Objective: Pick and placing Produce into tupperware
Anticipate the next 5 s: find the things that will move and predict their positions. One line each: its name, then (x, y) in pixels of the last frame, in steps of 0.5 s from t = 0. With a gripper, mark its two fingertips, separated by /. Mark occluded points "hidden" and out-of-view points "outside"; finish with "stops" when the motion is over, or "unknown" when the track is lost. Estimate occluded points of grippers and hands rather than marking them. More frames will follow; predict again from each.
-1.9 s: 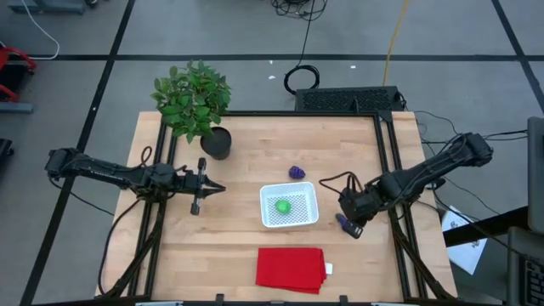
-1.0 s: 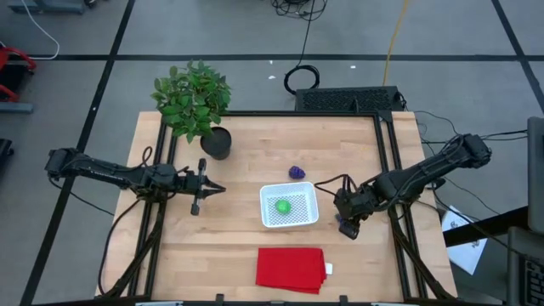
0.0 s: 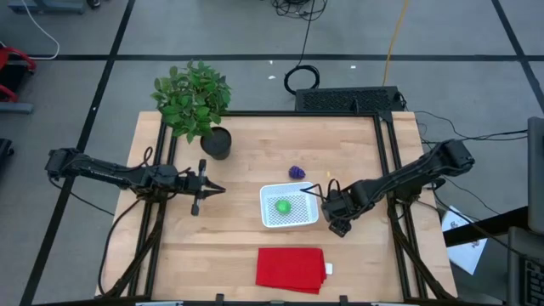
robot's right gripper: (340, 224)/(350, 210) (337, 228)/(347, 214) (340, 228)/(350, 215) (342, 228)/(351, 216) (343, 225)/(349, 216) (341, 222)/(345, 216) (339, 225)/(342, 218) (337, 229)/(342, 217) (336, 227)/(343, 213) (337, 228)/(343, 214) (341, 227)/(347, 212)

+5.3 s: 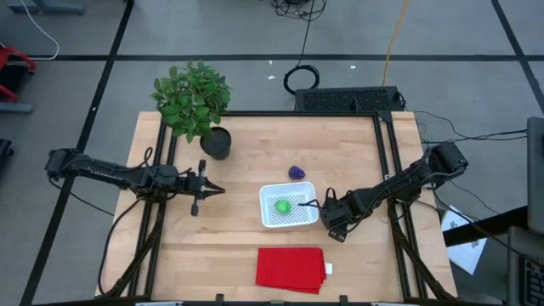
robot's right gripper: (343, 226)/(350, 212) (345, 224)/(349, 216) (346, 221)/(350, 215) (345, 214)/(348, 207) (342, 210)/(345, 203) (335, 204)/(337, 196) (333, 204)/(336, 196) (324, 199)/(325, 191) (312, 189)/(312, 180) (300, 190)/(298, 182) (291, 210)/(287, 203)

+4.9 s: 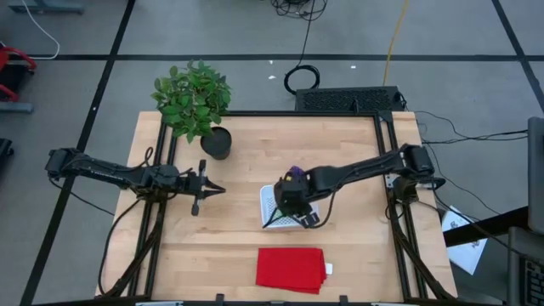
robot's right gripper: (292, 209)/(289, 201) (292, 213)/(289, 206) (296, 210)/(294, 203) (296, 210)/(294, 203) (296, 213)/(293, 205) (295, 213)/(292, 205) (295, 213)/(292, 205) (296, 214)/(292, 204) (294, 207)/(291, 199) (293, 200)/(293, 200) (291, 198)/(291, 198)

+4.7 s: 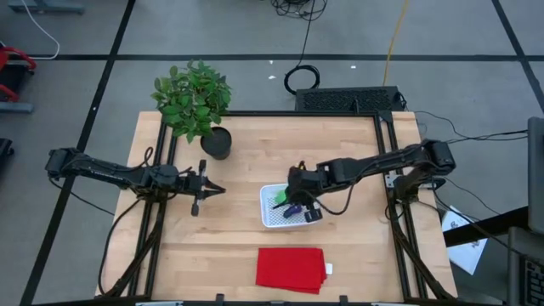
robot's right gripper: (292, 200)/(292, 200) (292, 199)/(292, 199) (300, 192)/(300, 192) (327, 177)/(327, 177) (336, 178)/(336, 178) (335, 182)/(335, 182) (334, 185)/(334, 185) (334, 188)/(334, 188) (334, 183)/(334, 183) (332, 164)/(335, 156) (316, 163)/(319, 150)

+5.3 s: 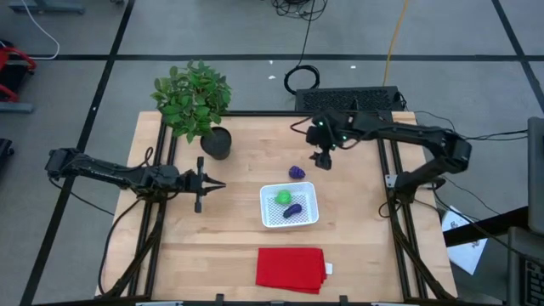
robot's right gripper: (309, 158)/(311, 144) (310, 160)/(305, 146) (303, 166)/(298, 151) (302, 173)/(296, 158) (300, 173)/(294, 158) (300, 179)/(294, 163) (297, 179)/(291, 163) (298, 183)/(292, 168) (298, 177)/(295, 169) (297, 169)/(295, 162) (298, 170)/(295, 162)

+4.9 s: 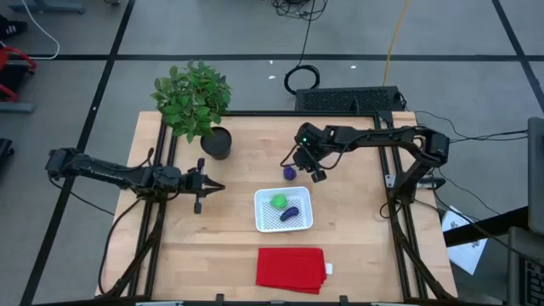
robot's left gripper: (225, 187)/(225, 188) (225, 188)/(225, 189) (225, 188)/(225, 189) (225, 187)/(225, 188) (225, 186)/(225, 187) (223, 171)/(223, 173) (223, 172)/(223, 173) (223, 172)/(223, 173) (223, 175)/(223, 177) stops
robot's right gripper: (298, 169)/(295, 163) (296, 171)/(289, 154) (300, 171)/(292, 154) (300, 167)/(293, 149) (290, 155)/(291, 136) (293, 140)/(299, 126) (297, 159)/(296, 142) (283, 128)/(283, 108) (284, 120)/(292, 107) (286, 162)/(296, 156) (279, 157)/(288, 151)

